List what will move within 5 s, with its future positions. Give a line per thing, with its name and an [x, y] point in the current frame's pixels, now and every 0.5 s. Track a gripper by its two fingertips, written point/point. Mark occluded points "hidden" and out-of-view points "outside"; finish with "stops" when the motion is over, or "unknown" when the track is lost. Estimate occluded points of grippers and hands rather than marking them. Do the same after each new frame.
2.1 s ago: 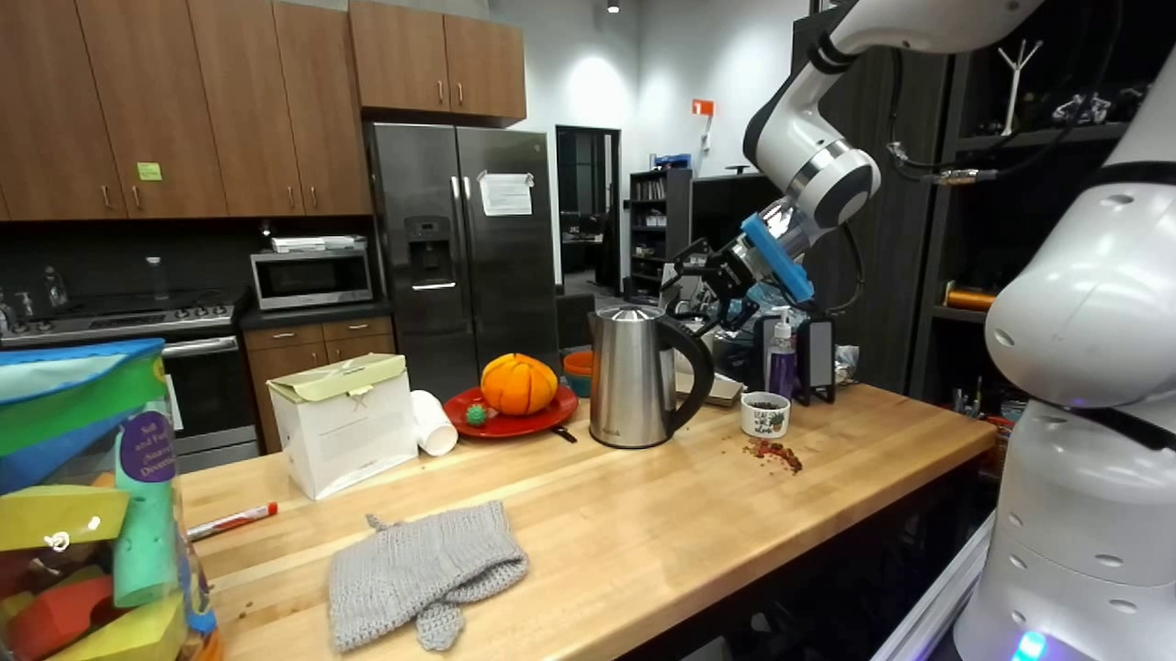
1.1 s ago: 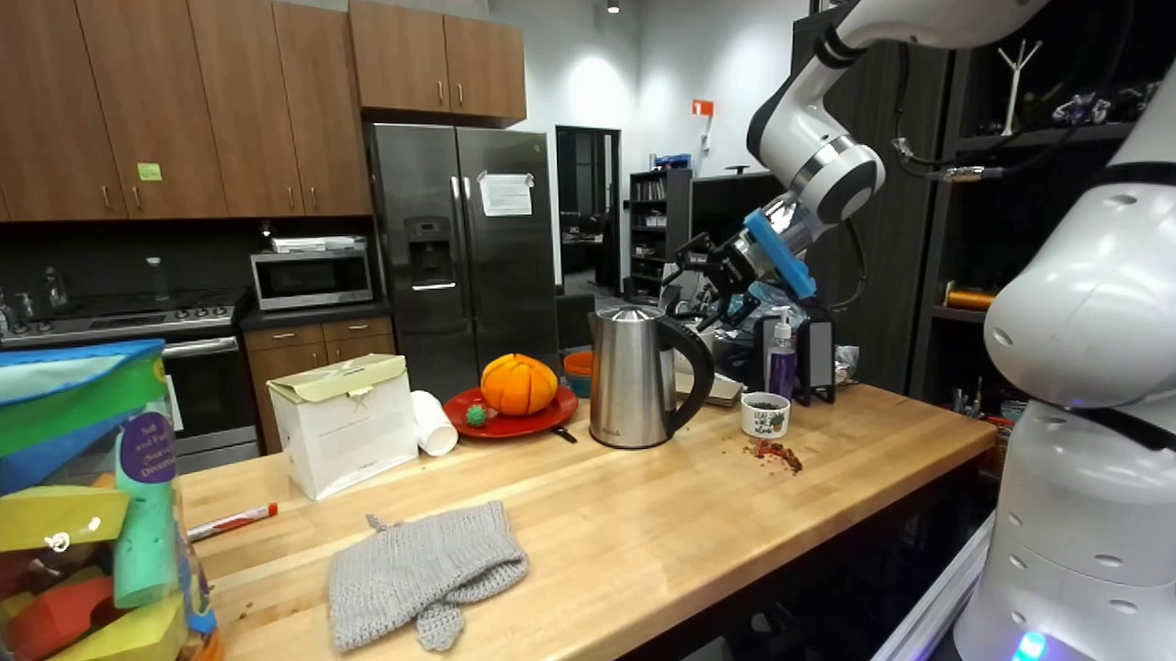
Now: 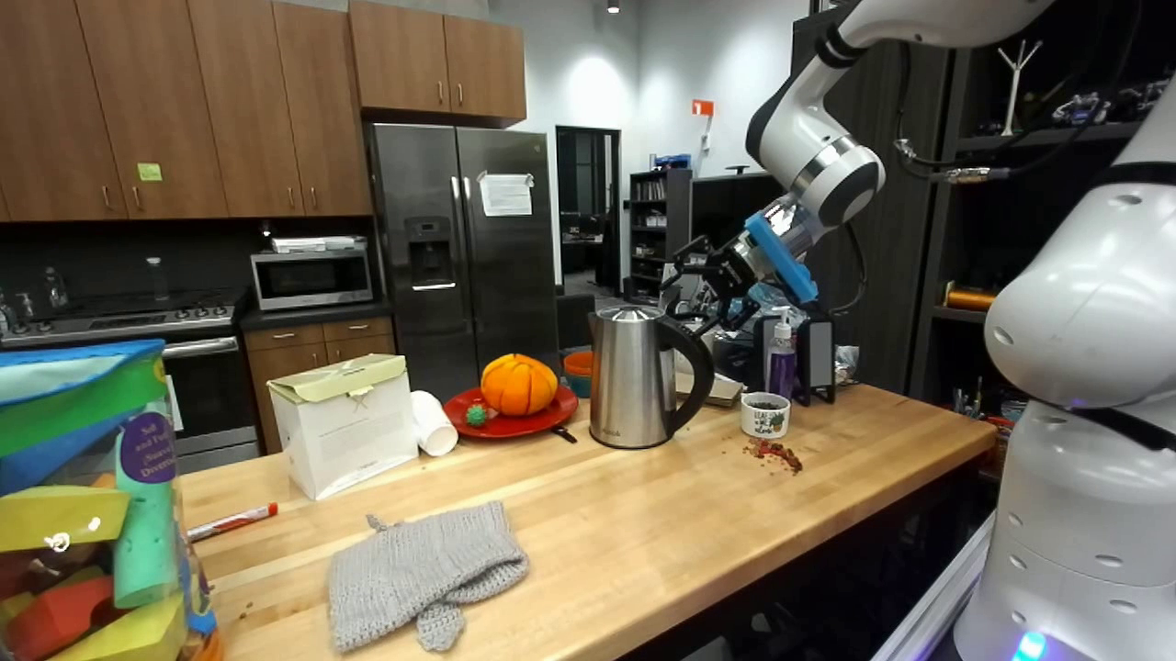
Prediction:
gripper: [694, 334]/[660, 293] [690, 334]/[657, 293] [687, 333]/[654, 292] [686, 333]/[653, 290] [682, 334]/[649, 292] [682, 333]/[650, 291] [688, 332]/[658, 288] [689, 331]/[660, 287] [689, 320]/[660, 273] [702, 284]/[679, 235] [715, 265]/[701, 218]

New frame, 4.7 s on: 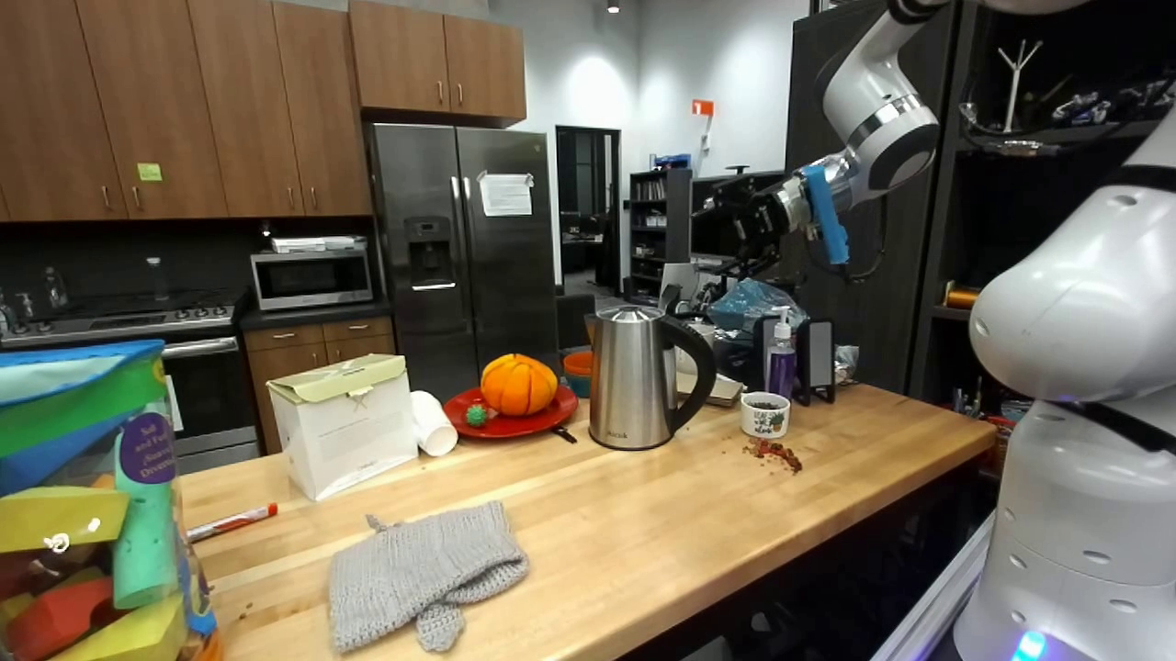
gripper: [711, 272]/[691, 222] [717, 269]/[708, 225] [719, 269]/[721, 240] [719, 234]/[726, 212] [716, 236]/[723, 216] [739, 221]/[741, 219] [749, 234]/[759, 245] [729, 248]/[744, 271] [708, 271]/[722, 301] [703, 282]/[717, 317] [698, 254]/[709, 291]

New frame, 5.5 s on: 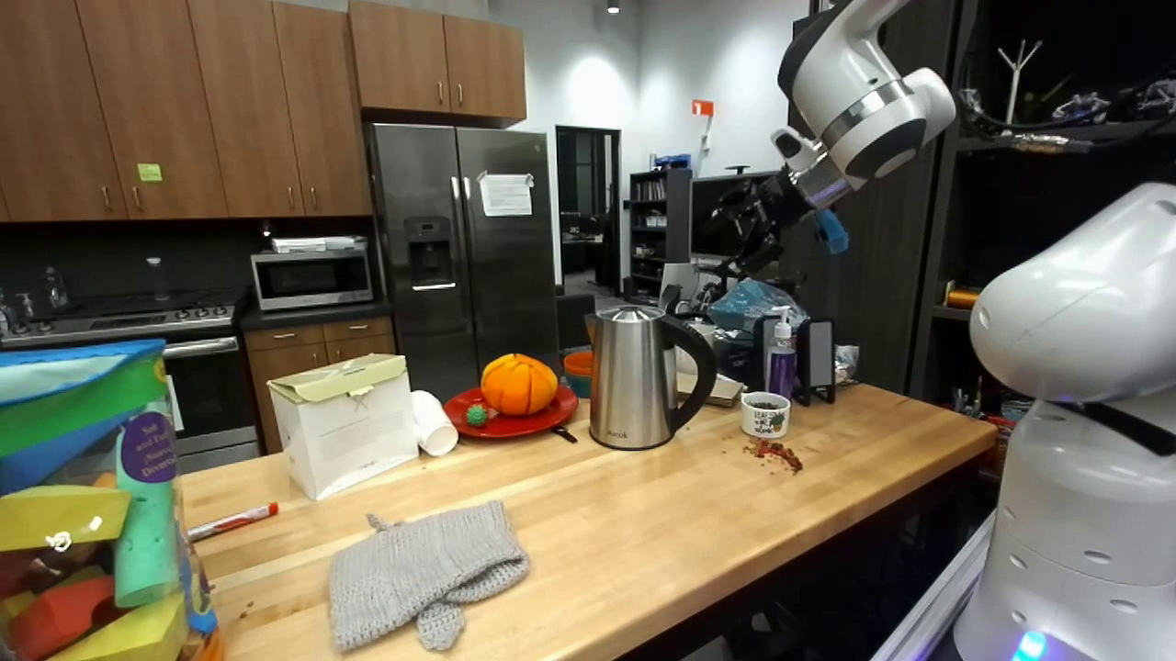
gripper: [701, 234]/[714, 274] [691, 200]/[710, 246] [678, 247]/[709, 288] [689, 276]/[723, 313] [676, 275]/[708, 313] [676, 289]/[707, 328] [676, 298]/[707, 336] [675, 298]/[704, 336] stops

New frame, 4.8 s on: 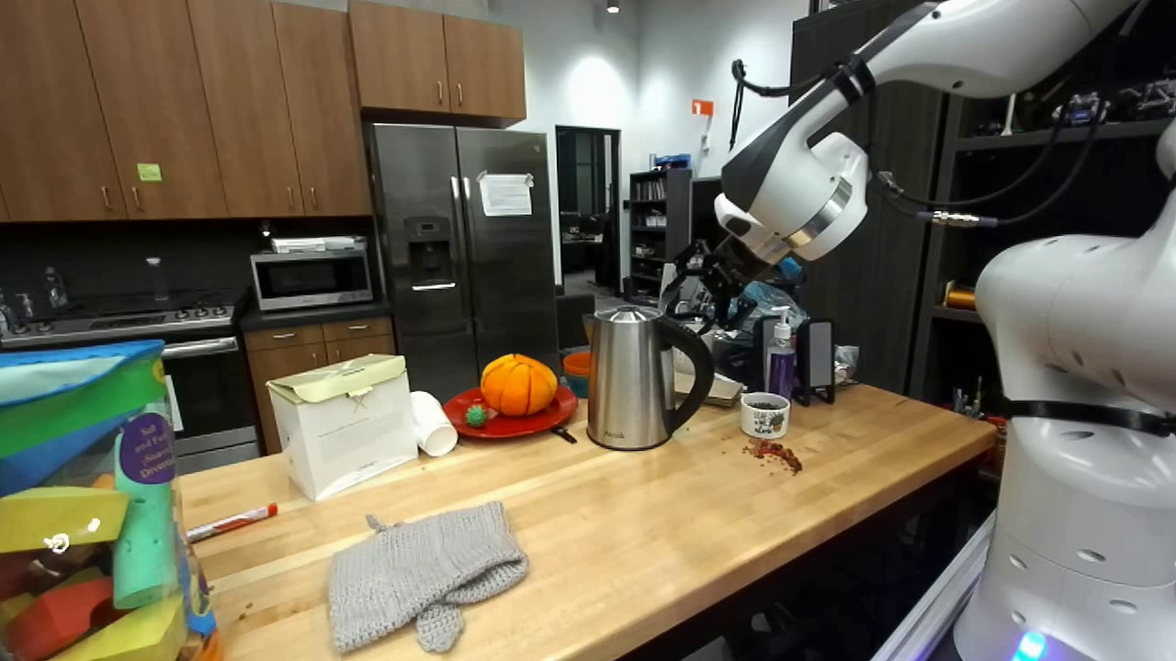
gripper: [668, 294]/[698, 333] [670, 290]/[699, 329] [672, 285]/[701, 324] [672, 281]/[705, 319] [679, 259]/[713, 298] [677, 237]/[708, 277] [674, 271]/[714, 308] [675, 288]/[718, 323] [666, 300]/[707, 336] [663, 301]/[700, 338] [659, 302]/[695, 339]

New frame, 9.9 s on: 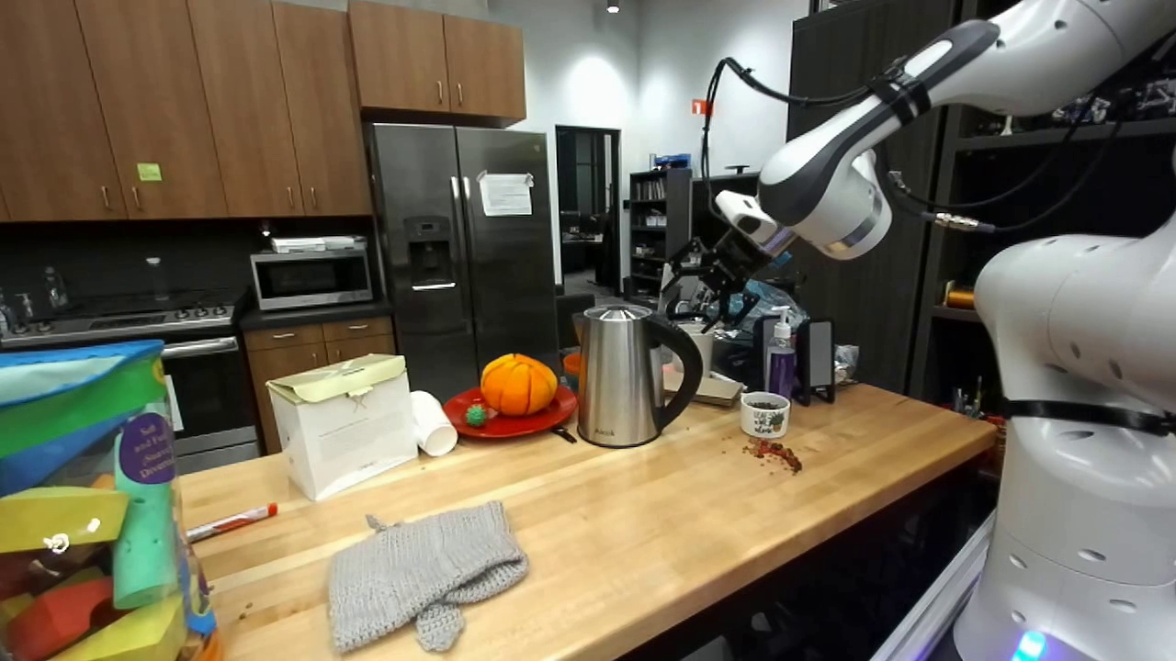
gripper: [665, 295]/[701, 331] [686, 271]/[722, 307] [678, 254]/[716, 289] [651, 230]/[685, 269] [616, 230]/[649, 273] [597, 241]/[630, 284] [595, 242]/[629, 285] [595, 249]/[631, 290] [595, 241]/[634, 279] [581, 244]/[620, 279] [577, 266]/[618, 297]

